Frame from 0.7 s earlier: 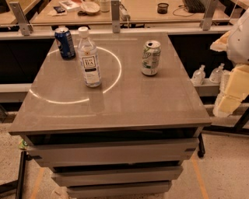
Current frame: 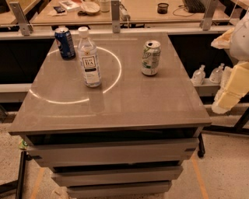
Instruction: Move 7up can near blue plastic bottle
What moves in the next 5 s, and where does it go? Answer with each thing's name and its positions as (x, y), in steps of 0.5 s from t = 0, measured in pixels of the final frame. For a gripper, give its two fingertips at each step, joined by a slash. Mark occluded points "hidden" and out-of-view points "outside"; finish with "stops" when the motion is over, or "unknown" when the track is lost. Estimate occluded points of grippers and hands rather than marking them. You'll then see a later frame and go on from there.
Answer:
robot gripper: (216, 110)/(212, 44) (207, 102)/(215, 44) (198, 95)/(218, 44) (188, 87)/(215, 40) (184, 82)/(213, 38) (176, 75)/(210, 39) (165, 64)/(200, 36) (157, 58)/(189, 32) (150, 60)/(176, 33) (144, 62)/(164, 35) (140, 64)/(158, 40)

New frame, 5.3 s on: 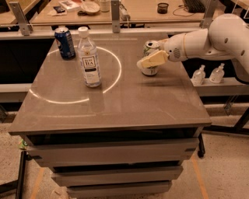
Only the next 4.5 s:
green and silver 7up can: (151, 58) (151, 58) (149, 51) (145, 41) (142, 35) (132, 41) (121, 51) (112, 60) (108, 65) (106, 67)
robot gripper: (139, 65)/(155, 43) (141, 62)/(151, 49) (139, 53)/(148, 42) (136, 43)/(145, 31) (133, 38)/(142, 26) (124, 45)/(131, 31) (113, 55)/(119, 41) (104, 63)/(110, 50) (100, 68)/(105, 55) (98, 70)/(104, 58)

